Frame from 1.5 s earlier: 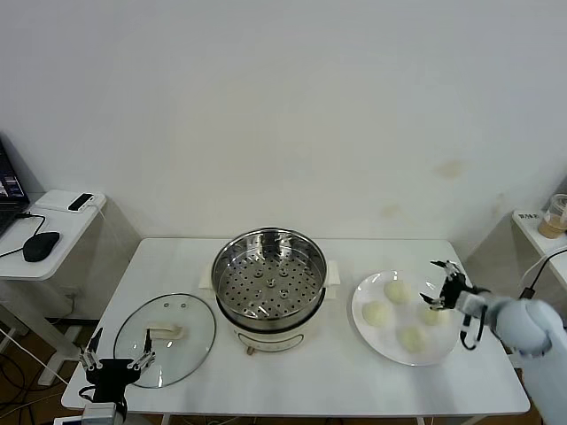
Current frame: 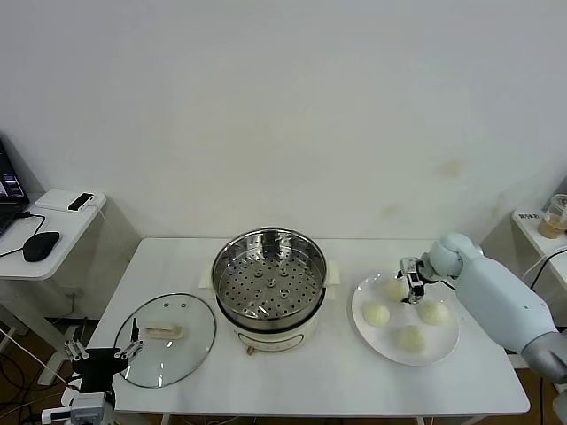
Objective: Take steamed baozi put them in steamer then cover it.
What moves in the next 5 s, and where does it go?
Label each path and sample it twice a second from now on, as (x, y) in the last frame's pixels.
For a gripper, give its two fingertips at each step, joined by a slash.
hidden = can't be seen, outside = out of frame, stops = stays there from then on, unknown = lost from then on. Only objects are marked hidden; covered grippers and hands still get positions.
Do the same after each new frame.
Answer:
white baozi: (398, 291) (399, 279) (382, 254) (335, 222) (282, 236) (265, 246) (265, 249) (264, 252) stops
robot's left gripper: (86, 319)/(133, 319) (85, 318)/(133, 318) (90, 316)/(137, 317) (86, 315)/(133, 317) (77, 315)/(125, 317) (65, 317)/(115, 317) (63, 316)/(113, 317) (58, 312)/(109, 312) (63, 303)/(114, 305) stops
robot's right gripper: (401, 280)/(405, 303) (403, 278)/(406, 297) (388, 237)/(392, 257) (325, 208)/(333, 230) (275, 227)/(290, 245) (259, 239)/(278, 250) (257, 246)/(281, 256) (259, 225)/(287, 242) (329, 212)/(346, 241) (391, 255)/(401, 288) (396, 291)/(403, 323)

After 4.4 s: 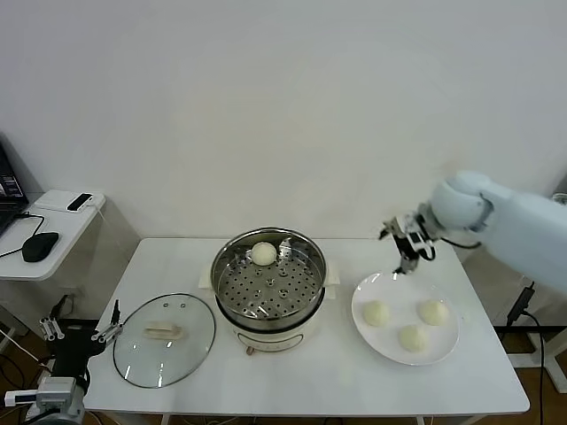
white baozi: (376, 313) (376, 313) (376, 313) (376, 313) (379, 308) (378, 279) (332, 242) (271, 250) (239, 270) (239, 275) (240, 278)
robot's left gripper: (65, 297)/(115, 301) (64, 300)/(114, 304) (58, 304)/(108, 307) (57, 304)/(107, 306) (57, 300)/(107, 304) (58, 296)/(109, 299) (56, 294)/(107, 297) (47, 295)/(99, 298) stops
robot's right gripper: (386, 244)/(396, 277) (397, 288)/(405, 320) (383, 300)/(389, 330) (378, 301)/(383, 328) (380, 303)/(385, 323) (386, 263)/(390, 284) (335, 222)/(337, 246) (265, 243)/(267, 265) (244, 258)/(244, 280) (244, 263)/(244, 286) (259, 245)/(261, 277)

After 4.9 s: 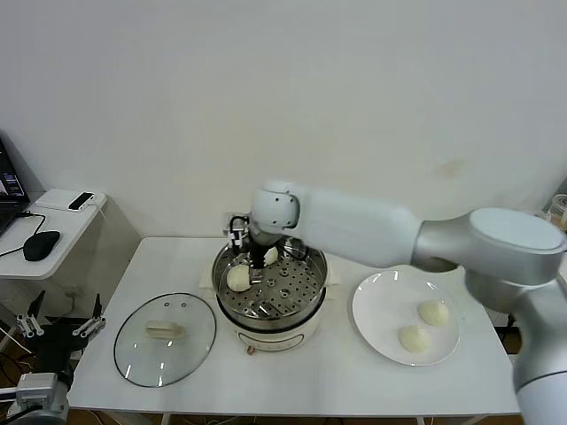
white baozi: (412, 338) (412, 338) (412, 338) (412, 338) (412, 338) (412, 338) (403, 302) (393, 266) (334, 231) (282, 263) (267, 288)
robot's left gripper: (42, 293)/(96, 295) (50, 290)/(102, 293) (61, 291)/(112, 295) (65, 294)/(115, 298) (61, 295)/(112, 299) (59, 296)/(110, 299) (57, 295)/(108, 299) (55, 294)/(106, 297) (47, 298)/(99, 300) (38, 301)/(93, 303) (35, 303)/(90, 304)
robot's right gripper: (252, 251)/(253, 282) (315, 233)/(321, 266) (398, 268)/(407, 302) (425, 317)/(437, 352) (419, 321)/(430, 354) (413, 325)/(420, 352) (416, 316)/(422, 339) (399, 261)/(405, 284) (330, 220)/(337, 245) (271, 251)/(285, 273) (258, 282)/(278, 299)

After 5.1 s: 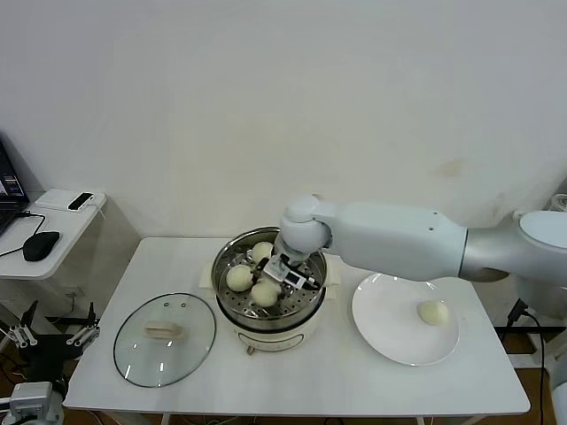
white baozi: (433, 313) (433, 313) (433, 313) (433, 313) (433, 313) (433, 313) (433, 312) (433, 312) (428, 299) (417, 267) (354, 247)
robot's left gripper: (35, 303)/(90, 304) (34, 303)/(89, 303) (33, 302)/(88, 302) (40, 296)/(94, 298) (53, 290)/(105, 294) (59, 290)/(109, 294) (53, 291)/(105, 296) (51, 292)/(103, 296) (51, 291)/(103, 295) (53, 290)/(105, 294) (55, 290)/(107, 295)
robot's right gripper: (256, 285)/(278, 301) (254, 296)/(279, 310) (256, 277)/(286, 296) (297, 235)/(317, 264) (388, 244)/(398, 276) (437, 276)/(445, 308) (444, 295)/(451, 325) (438, 299)/(443, 329) (436, 301)/(439, 321) (426, 264)/(428, 286) (360, 222)/(362, 246)

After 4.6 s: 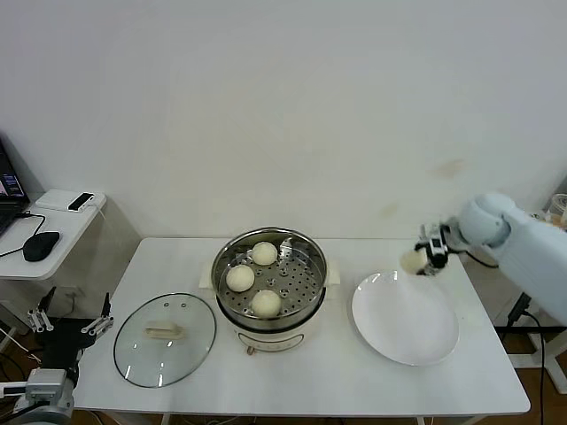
white baozi: (415, 260) (339, 243) (296, 250) (289, 267) (291, 273) stops
robot's left gripper: (53, 289)/(105, 294) (55, 291)/(106, 295) (51, 293)/(103, 297) (52, 294)/(103, 298) (50, 295)/(101, 299) (53, 294)/(104, 298) (63, 296)/(112, 299) (76, 296)/(121, 304) (102, 307)/(126, 328) (140, 317)/(146, 340) (152, 313)/(154, 335)
robot's right gripper: (417, 253)/(419, 275) (344, 221)/(345, 245) (293, 240)/(293, 264) (294, 259)/(294, 282) (295, 254)/(295, 285) (292, 237)/(291, 270) (295, 212)/(280, 245) (374, 220)/(341, 240) (459, 282)/(420, 289) (478, 309)/(437, 313) (484, 322)/(443, 325)

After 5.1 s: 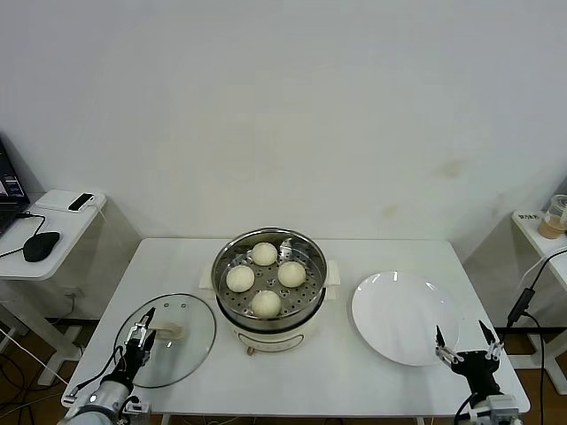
glass lid with cream handle: (165, 340) (165, 340) (161, 339) (157, 338) (138, 325) (109, 304) (140, 281) (193, 266) (237, 263) (264, 268) (268, 272)
robot's left gripper: (153, 311)/(155, 333) (157, 301)/(159, 323) (158, 303)/(160, 318) (156, 309)/(156, 311) (137, 299)/(138, 301) (93, 274)/(95, 276) (123, 244)/(124, 247) (182, 235)/(182, 238) (232, 229)/(233, 231) (257, 234)/(258, 236) (262, 239)/(262, 241)
robot's right gripper: (484, 324)/(443, 327) (482, 330)/(441, 333) (477, 329)/(436, 333) (478, 328)/(436, 331) (472, 324)/(431, 330) (470, 323)/(429, 329) (464, 325)/(423, 332) (440, 324)/(402, 332) (428, 327)/(392, 336) (423, 328)/(387, 337) (420, 328)/(385, 338)

